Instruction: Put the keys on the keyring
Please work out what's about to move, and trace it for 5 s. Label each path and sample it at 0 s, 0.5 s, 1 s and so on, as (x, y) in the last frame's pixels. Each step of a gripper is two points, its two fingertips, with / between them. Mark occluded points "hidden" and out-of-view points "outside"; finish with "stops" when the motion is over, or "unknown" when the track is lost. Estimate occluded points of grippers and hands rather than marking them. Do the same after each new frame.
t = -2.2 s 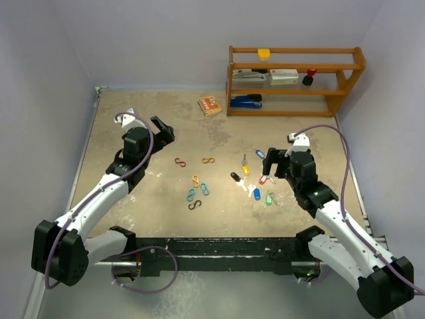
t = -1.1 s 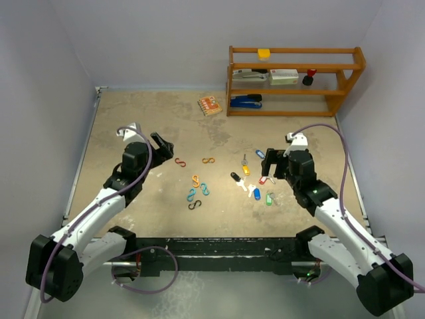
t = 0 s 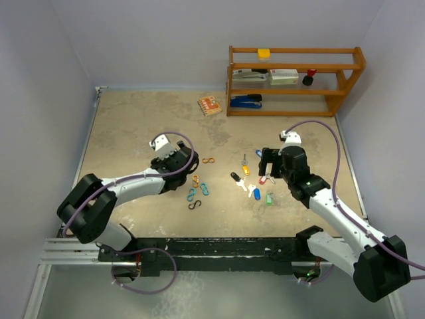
robot's left gripper: (170, 167)/(188, 155) (174, 166)/(191, 156) (174, 163)/(192, 153) (176, 160)/(193, 151) (180, 154)/(197, 147) (183, 153)/(201, 147) (167, 151)/(186, 144) (164, 160)/(182, 153) (163, 165)/(181, 158) stops
robot's right gripper: (260, 164)/(282, 163) (261, 163)/(283, 162) (262, 162)/(284, 162) (261, 163)/(283, 163) (261, 163)/(283, 163) (259, 164)/(282, 164) (255, 168)/(275, 167) (242, 162)/(256, 160) (241, 162)/(249, 161) (242, 161)/(245, 161) (245, 161)/(245, 161)

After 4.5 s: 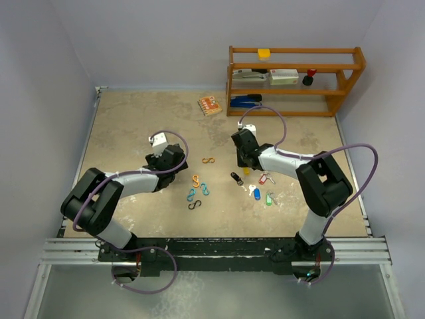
key with yellow tag: (245, 165) (245, 164) (246, 162) hidden (248, 159) (249, 159) (249, 159) (249, 159) (245, 163) (239, 166) (234, 169)
robot's left gripper: (162, 167)/(181, 160) (163, 167)/(181, 160) (166, 166)/(184, 159) (168, 164)/(186, 159) (177, 163)/(193, 162) (176, 164)/(189, 162) (178, 162)/(187, 161) (182, 162)/(183, 162) (193, 159)/(194, 159) (214, 159)/(215, 160) (224, 164)/(225, 164)
robot's right gripper: (243, 161)/(245, 161) (245, 161)/(245, 161) (249, 153)/(249, 153) (251, 153)/(251, 153) (250, 153)/(250, 153) (251, 153)/(251, 153) (251, 153)/(251, 153) (251, 153)/(251, 153) (245, 158)/(245, 158) (236, 162)/(236, 162) (232, 164)/(232, 164)

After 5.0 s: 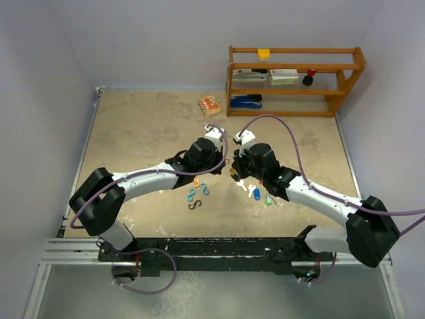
robot's left gripper: (224, 164)/(225, 164) (228, 165)/(229, 165) (229, 166)/(230, 166) (228, 166)/(229, 166) (227, 167)/(228, 167) (212, 146)/(213, 147) (189, 126)/(190, 125) (180, 119)/(181, 119) (176, 122)/(184, 121) (174, 126)/(184, 124) (178, 131)/(185, 130)
robot's right gripper: (232, 164)/(232, 164) (232, 165)/(232, 165) (232, 164)/(232, 164) (233, 163)/(233, 163) (236, 157)/(254, 151) (242, 156)/(261, 151) stops

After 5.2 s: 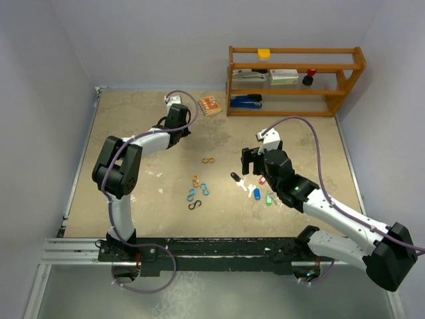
robot's left gripper: (181, 130)/(184, 130) (183, 131)/(184, 131) (183, 128)/(184, 128) (183, 127)/(186, 126) (186, 123)/(196, 122) (186, 129)/(195, 127) (179, 137)/(189, 135) (173, 136)/(184, 135) (172, 136)/(183, 135) (174, 136)/(185, 135) (177, 136)/(188, 137)
robot's right gripper: (242, 157)/(263, 152) (242, 158)/(263, 152) (242, 158)/(263, 152) (242, 158)/(263, 153) (227, 158)/(246, 152) stops

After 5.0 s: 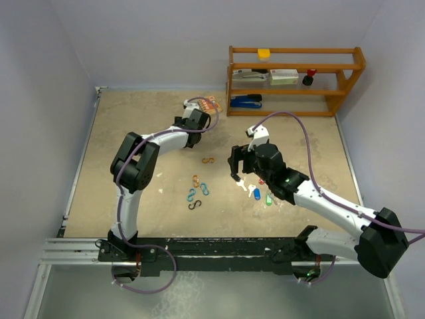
red S-shaped carabiner: hidden hidden hidden hidden (215, 131) (220, 133) (224, 140) (228, 141) hidden hidden (237, 146)
key with yellow tag: hidden hidden hidden hidden (212, 136) (216, 138) (220, 146) hidden hidden hidden hidden
robot's left gripper: (177, 136)/(188, 137) (177, 136)/(188, 136) (190, 118)/(202, 117) (198, 125)/(209, 123) (206, 132)/(216, 130) (213, 133)/(222, 132) (218, 141)/(226, 140) (223, 142)/(231, 142) (224, 145)/(232, 146) (222, 146)/(230, 147) (206, 142)/(215, 141)
robot's right gripper: (229, 159)/(248, 153) (229, 159)/(248, 153) (229, 159)/(248, 154) (229, 152)/(246, 149) (224, 148)/(238, 148) (225, 141)/(236, 143) (226, 140)/(234, 142) (226, 141)/(231, 142) (229, 142)/(229, 142) (230, 142)/(231, 143) (240, 142)/(240, 142)

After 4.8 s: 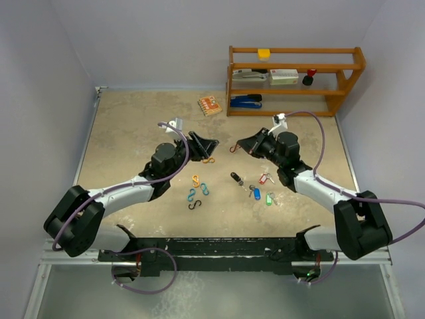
red S-shaped carabiner: (235, 148) (240, 142) (247, 133) (255, 132) (263, 136) stops
robot's left gripper: (208, 142)/(217, 142) (201, 149)/(211, 147) (198, 156)/(208, 154) (196, 159)/(206, 156) (197, 158)/(207, 156) (195, 157)/(207, 156) (207, 165)/(219, 165) (209, 166)/(220, 165) (205, 159)/(216, 157) (207, 155)/(218, 153) (206, 155)/(218, 154)
robot's right gripper: (238, 141)/(239, 141) (244, 136)/(244, 136) (252, 121)/(252, 121) (250, 121)/(259, 123) (254, 127)/(267, 130) (260, 132)/(278, 134) (260, 136)/(280, 139) (260, 136)/(281, 139) (260, 139)/(280, 141) stops

